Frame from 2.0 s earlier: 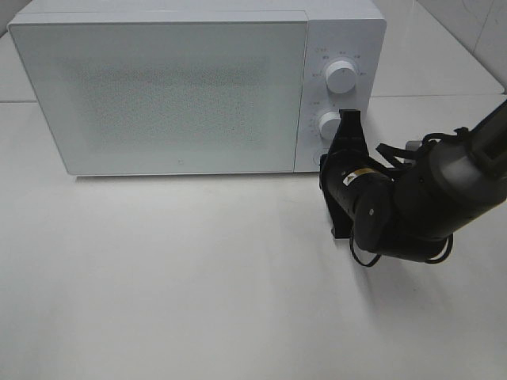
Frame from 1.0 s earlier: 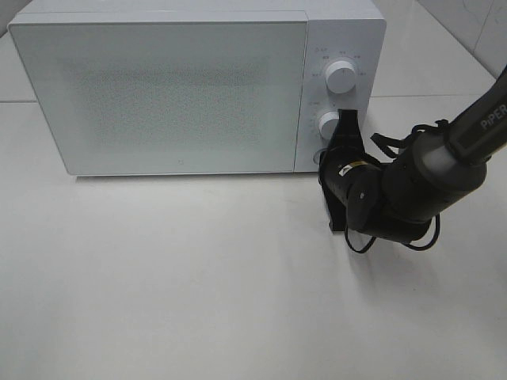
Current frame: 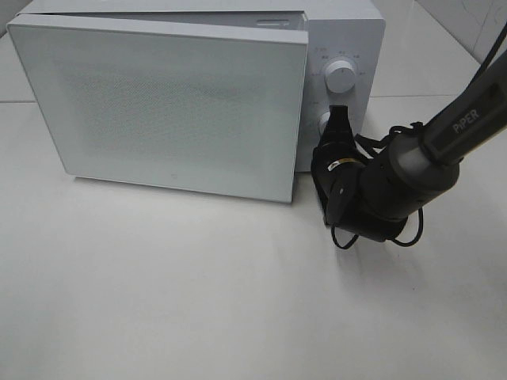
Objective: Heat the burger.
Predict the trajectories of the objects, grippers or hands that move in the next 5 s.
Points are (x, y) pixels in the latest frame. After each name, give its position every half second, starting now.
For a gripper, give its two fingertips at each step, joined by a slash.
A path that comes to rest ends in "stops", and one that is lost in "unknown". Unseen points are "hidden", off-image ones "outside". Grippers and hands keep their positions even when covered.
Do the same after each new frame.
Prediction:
white microwave door: (164, 108) (124, 158) (111, 168) stops
right gripper: (320, 150)/(320, 157) (318, 151)/(318, 158) (320, 150)/(320, 156) (320, 156)/(321, 162) (320, 178)/(322, 183) (327, 202)/(330, 206) (345, 229)/(349, 234) (358, 220)/(362, 229) (361, 198)/(366, 207) (342, 171)/(346, 181) (300, 156)/(305, 171)

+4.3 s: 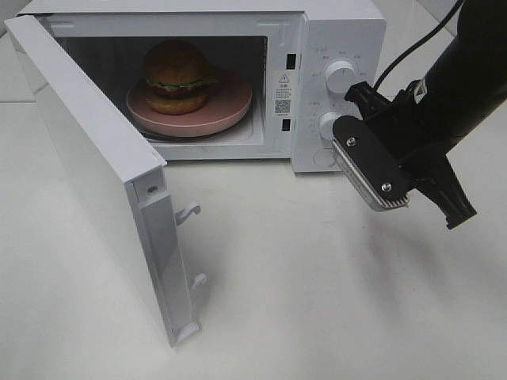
pink plate: (189, 103) (189, 103) (189, 103) (189, 103) (189, 103) (189, 103) (189, 103) (192, 103) (197, 106) (188, 114) (185, 117)
burger: (177, 78) (177, 78) (177, 78) (177, 78) (177, 78) (177, 78) (177, 78) (181, 78) (185, 80) (175, 87) (172, 87)
right gripper: (358, 177)/(363, 184) (317, 162)/(322, 175) (275, 146)/(280, 165) (234, 131)/(239, 156) (212, 127)/(220, 151) (201, 125)/(209, 152) (195, 122)/(202, 146) (195, 123)/(199, 138) (195, 128)/(196, 136) (194, 134)/(196, 142) (198, 136)/(200, 144)

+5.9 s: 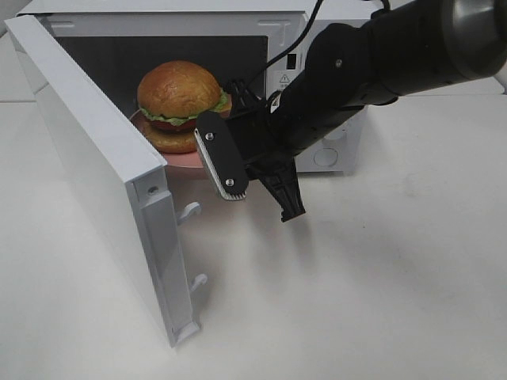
pink plate: (195, 134) (216, 145) (254, 158) (286, 173) (325, 185) (370, 196) (434, 180) (478, 158) (491, 161) hidden hidden
burger: (180, 107) (202, 113) (238, 126) (269, 135) (303, 141) (343, 145) (423, 130) (486, 112) hidden hidden hidden
right gripper: (219, 151)/(222, 159) (247, 165)/(250, 174) (284, 189)/(286, 198) (315, 217)/(320, 231) (354, 240)/(361, 257) (400, 256)/(408, 276) (464, 238)/(465, 260) outside outside outside (499, 234)/(501, 245)

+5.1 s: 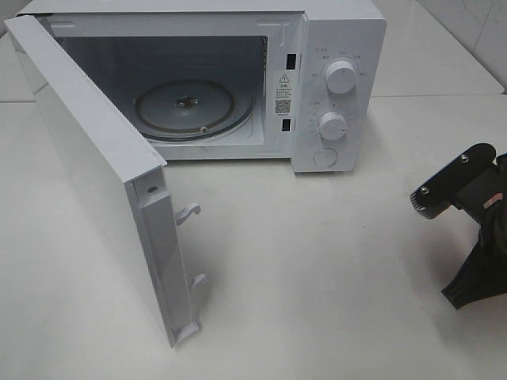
pink plate: hidden hidden hidden hidden (504, 285) (501, 276) (497, 268) stops
right gripper: (499, 234)/(501, 245) (491, 257)/(493, 269) (491, 268)/(491, 280) (491, 279)/(488, 291) (485, 279)/(474, 304) (456, 262)/(457, 303) (434, 245)/(456, 295) (446, 238)/(473, 296) (459, 234)/(487, 291) outside outside

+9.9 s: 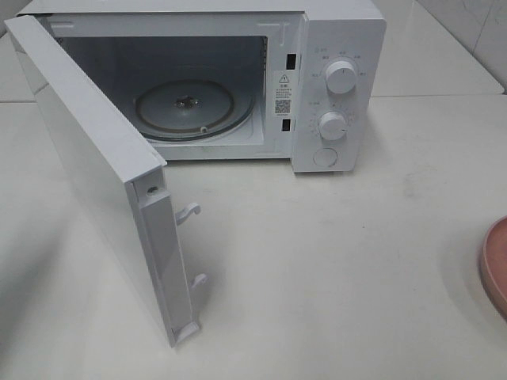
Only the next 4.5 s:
white microwave door: (109, 170) (109, 170) (125, 157) (156, 126) (164, 110) (164, 105) (164, 100) stops
left gripper: outside outside (82, 131)/(85, 137) (135, 111)/(139, 116) (177, 97)/(181, 100) (202, 90)/(206, 94) (226, 84)/(231, 88) (242, 104)/(248, 108) (258, 162)/(266, 168) (277, 198)/(288, 204)

